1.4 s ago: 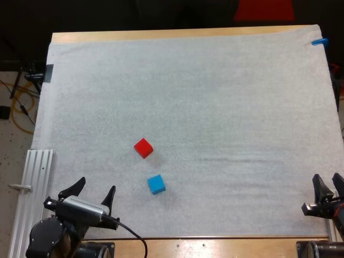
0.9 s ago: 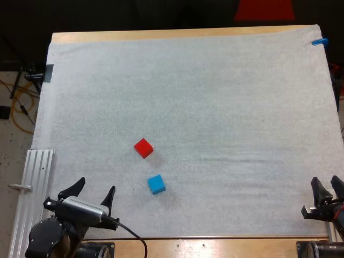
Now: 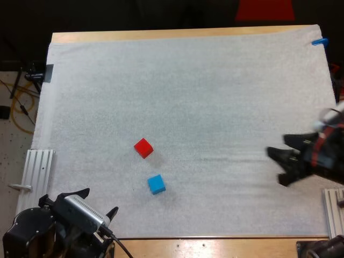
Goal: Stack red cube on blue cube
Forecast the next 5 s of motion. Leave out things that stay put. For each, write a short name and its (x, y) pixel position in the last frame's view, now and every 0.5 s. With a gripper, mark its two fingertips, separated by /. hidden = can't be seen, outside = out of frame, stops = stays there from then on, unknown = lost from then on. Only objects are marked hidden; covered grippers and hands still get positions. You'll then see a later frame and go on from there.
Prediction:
robot's right gripper: (268, 152)/(282, 135) (192, 140)/(206, 114) (146, 144)/(158, 121) (132, 151)/(142, 129) (137, 155)/(146, 138) (131, 142)/(137, 130) (137, 135)/(144, 121) (146, 165)/(154, 151) (149, 180)/(156, 167) (149, 187)/(156, 174) (148, 191)/(158, 172)

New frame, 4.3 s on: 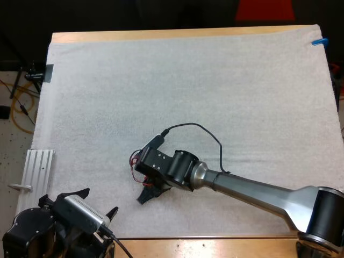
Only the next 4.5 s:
robot's left gripper: (88, 193)/(115, 207) (88, 193)/(115, 207) (88, 193)/(115, 207) (95, 161)/(122, 175) (84, 107)/(112, 113) (63, 109)/(94, 112) (45, 156)/(82, 164) (62, 191)/(94, 198) (68, 184)/(98, 187) (74, 184)/(103, 186)
robot's right gripper: (149, 185)/(156, 172) (150, 188)/(156, 175) (146, 186)/(157, 165) (177, 122)/(194, 103) (265, 64)/(290, 52) outside (332, 145)/outside (328, 176)/outside (314, 179)/outside (311, 180)/(343, 173)

